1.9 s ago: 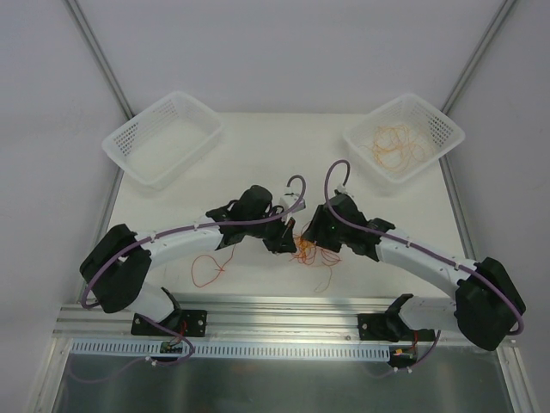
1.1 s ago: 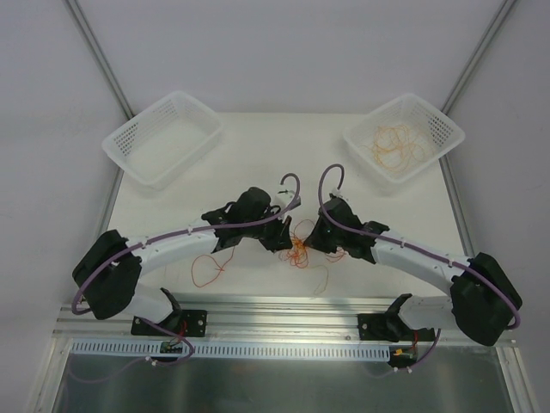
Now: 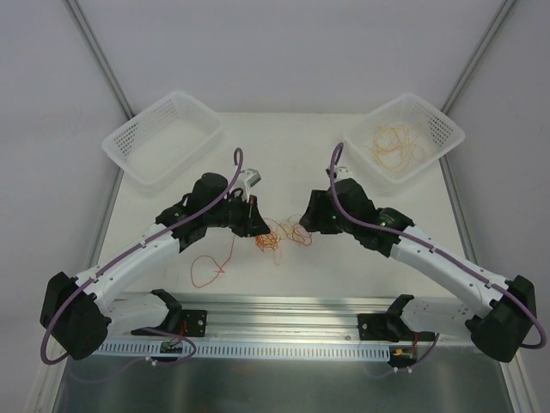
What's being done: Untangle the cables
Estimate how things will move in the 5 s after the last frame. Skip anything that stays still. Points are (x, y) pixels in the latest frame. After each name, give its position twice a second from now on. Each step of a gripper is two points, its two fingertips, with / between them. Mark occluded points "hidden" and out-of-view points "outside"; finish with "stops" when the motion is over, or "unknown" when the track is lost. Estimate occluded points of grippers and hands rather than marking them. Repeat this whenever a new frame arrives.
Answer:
red-orange cable: (235, 248) (235, 249) (232, 255) (228, 260) (224, 264) (219, 257) (213, 249) (212, 247) (215, 250) (215, 250) (215, 236)
red-orange cable: (284, 236) (274, 242) (270, 252) (264, 255) (261, 257) (275, 243) (288, 229) (288, 225) (275, 235) (283, 240) (326, 232)
red-orange cable: (271, 239) (272, 243) (267, 253) (262, 255) (260, 257) (263, 246) (265, 235) (264, 231) (261, 238) (268, 241) (317, 225)
thin yellow cable: (275, 238) (275, 243) (272, 253) (266, 256) (264, 257) (266, 244) (268, 231) (266, 225) (261, 233) (269, 238) (318, 224)
robot's left gripper: (269, 228)/(269, 229) (271, 231)/(271, 231) (266, 241)/(266, 241) (256, 255)/(256, 255) (246, 257)/(246, 257) (215, 219)/(216, 219) (192, 216)/(193, 216) (209, 226)/(210, 226) (230, 238)/(231, 238) (229, 241)/(230, 241) (203, 218)/(204, 218)
robot's right gripper: (302, 221)/(316, 221) (279, 232)/(293, 230) (271, 244)/(282, 239) (262, 259)/(270, 253) (264, 258)/(264, 258) (328, 246)/(328, 246) (367, 225)/(367, 225) (353, 225)/(367, 229) (274, 234)/(291, 231) (254, 238)/(265, 234) (322, 216)/(322, 216)

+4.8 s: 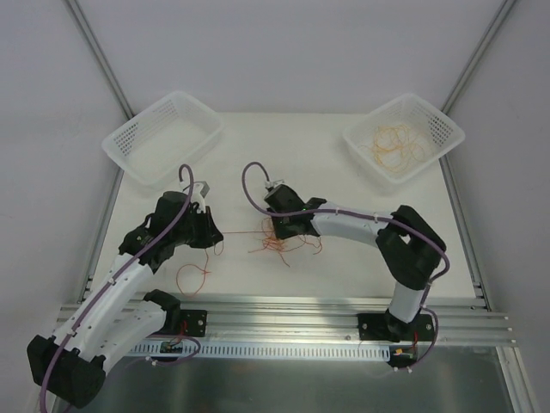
red-orange cable: (215, 250) (194, 237) (185, 227) (189, 196) (179, 128) (176, 124) (174, 145) (172, 146) (163, 150) (161, 148) (165, 144)
red-orange cable: (290, 241) (369, 222) (377, 232) (346, 254) (346, 252) stops
red-orange cable: (275, 241) (363, 216) (371, 229) (339, 255) stops
thin yellow cable: (277, 239) (360, 215) (368, 226) (340, 250) stops
robot's left gripper: (221, 235)/(221, 235) (182, 198)/(183, 198) (175, 186)/(176, 186) (180, 143)/(181, 143) (151, 48)/(152, 48) (149, 57)/(150, 57) (145, 120)/(169, 107) (178, 149)/(200, 138) (189, 161)/(200, 154) (192, 163)/(194, 162) (196, 145)/(197, 145)
robot's right gripper: (279, 233)/(279, 233) (376, 200)/(376, 200) (374, 208)/(374, 208) (324, 245)/(346, 247) (326, 239)/(350, 239) (325, 241)/(352, 241) (330, 244)/(358, 245) (330, 247)/(357, 247) (334, 250)/(362, 249) (340, 252)/(368, 252) (343, 252)/(372, 252)

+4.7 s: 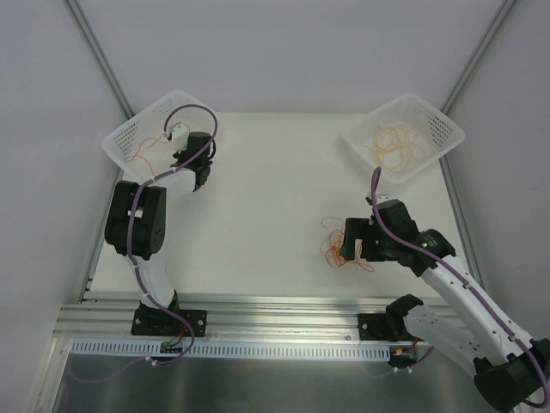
red-orange cable: (160, 148) (169, 140) stops
red-orange cable: (344, 249) (344, 249) (344, 249) (344, 249) (336, 249) (327, 248) (324, 246) (325, 246) (325, 244) (325, 228) (325, 214)
red-orange cable: (339, 254) (339, 254) (339, 254) (339, 254) (326, 255) (314, 255) (312, 254) (313, 254) (309, 254) (285, 251) (263, 248)
thin yellow cable: (340, 250) (340, 250) (340, 250) (340, 250) (326, 248) (313, 245) (312, 243) (313, 245) (308, 246) (287, 239) (267, 236)
robot's left gripper: (196, 162)/(196, 162) (185, 112)/(185, 112) (154, 133)/(172, 127) (163, 142)/(192, 133) (224, 240)/(249, 240) (226, 250)/(250, 248) (255, 241)/(279, 244) (289, 235)/(312, 240) (300, 241)/(313, 244) (290, 241)/(291, 242) (247, 234)/(248, 234)
robot's right gripper: (341, 252)/(371, 252) (342, 249)/(371, 250) (347, 249)/(378, 251) (360, 242)/(387, 248) (333, 254)/(351, 257) (291, 248)/(309, 245) (333, 248)/(348, 250) (332, 246)/(334, 246) (335, 241)/(335, 241) (354, 215)/(354, 215) (389, 184)/(389, 184)

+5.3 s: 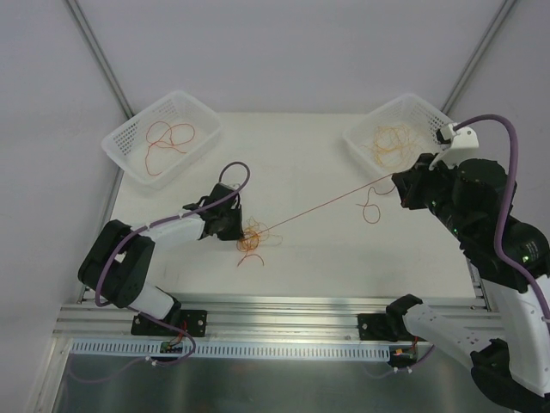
red-orange cable: (325, 206) (334, 198) (322, 207) (315, 216) (310, 218) (310, 215) (297, 195) (288, 179) (288, 174) (284, 171) (279, 169)
red-orange cable: (249, 245) (259, 243) (276, 247) (276, 247) (276, 247) (275, 247) (273, 243) (272, 232) (271, 227) (270, 225) (266, 224)
thin yellow cable: (255, 236) (263, 233) (290, 235) (289, 238) (288, 241) (288, 239) (277, 230) (270, 222) (273, 220) (270, 217) (267, 214)
robot's left gripper: (242, 237)/(242, 237) (237, 233)/(240, 232) (228, 220)/(251, 223) (277, 203)/(294, 221) (304, 222)/(311, 231) (313, 216)/(314, 217) (289, 151)/(290, 152) (281, 146)/(282, 146) (278, 141)/(279, 141) (271, 138)/(272, 138) (267, 138)/(268, 138)
robot's right gripper: (398, 174)/(398, 174) (420, 145)/(420, 145) (342, 179)/(342, 179) (334, 182)/(334, 182) (334, 184)/(334, 184) (329, 195)/(338, 193) (329, 221)/(349, 221) (297, 233)/(312, 232) (282, 229)/(296, 230) (275, 220)/(288, 220) (271, 210)/(277, 210)

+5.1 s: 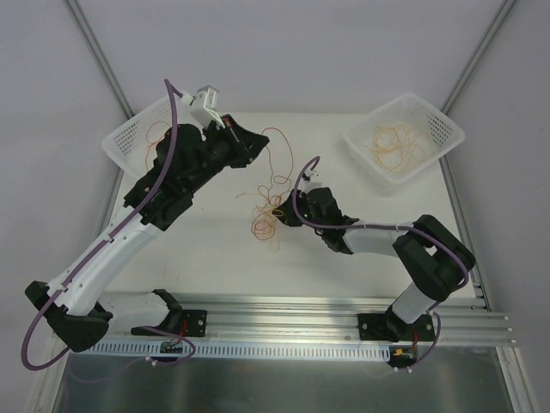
red-orange cable: (278, 169) (255, 152) (221, 148) (238, 201) (243, 230) (244, 235) (244, 235) (244, 235) (244, 237) (242, 236) (229, 230)
red-orange cable: (266, 224) (287, 221) (324, 219) (341, 229) (344, 239) (344, 242) (342, 244) (342, 245) (341, 246) (347, 249) (361, 241)
thin yellow cable: (266, 213) (288, 210) (304, 203) (326, 229) (331, 243) (331, 245) (331, 245) (331, 246) (330, 247) (333, 249) (337, 247)
robot's left gripper: (266, 137)/(267, 137) (214, 100)/(215, 100) (172, 100)/(173, 100) (205, 178)/(206, 178) (206, 224)/(231, 224) (254, 215)/(271, 226) (261, 225)/(271, 231) (263, 230)/(268, 234) (265, 235)/(265, 235) (262, 236)/(262, 236) (223, 229)/(224, 229)
robot's right gripper: (273, 210)/(274, 211) (309, 230)/(309, 230) (352, 229)/(352, 229) (362, 227)/(362, 227) (344, 233)/(360, 233) (337, 221)/(358, 220) (328, 232)/(351, 230) (324, 234)/(346, 231) (309, 237)/(333, 234) (315, 239)/(319, 239) (364, 223)/(364, 223)

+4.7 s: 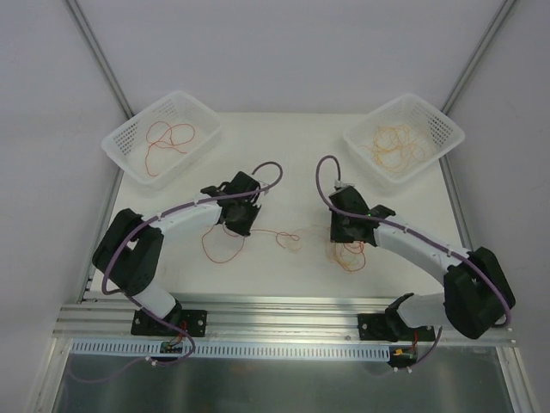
red-orange cable: (241, 236) (218, 225) (211, 226) (212, 229) (220, 233) (220, 233) (220, 234) (220, 235) (218, 237) (213, 234) (216, 231)
red-orange cable: (351, 251) (369, 232) (354, 235) (339, 241) (333, 246) (333, 246) (333, 245) (333, 242) (321, 243) (287, 246) (284, 250)
thin yellow cable: (335, 250) (339, 245) (324, 246) (311, 246) (307, 248) (308, 250) (308, 250) (309, 250) (300, 249) (272, 247) (266, 244)
robot's left gripper: (246, 233)/(247, 234) (212, 222)/(213, 222) (180, 217)/(181, 217) (215, 226)/(216, 226) (222, 229)/(223, 229) (221, 234)/(222, 234) (221, 235)/(222, 235) (221, 238)/(222, 238) (226, 247)/(227, 246) (206, 236)/(206, 236) (223, 228)/(223, 228)
robot's right gripper: (334, 237)/(334, 237) (377, 226)/(377, 226) (395, 229)/(395, 229) (345, 231)/(361, 231) (280, 238)/(291, 230) (257, 234)/(265, 229) (259, 233)/(261, 231) (271, 228)/(271, 228) (290, 219)/(290, 219) (349, 222)/(349, 222) (317, 205)/(327, 204)

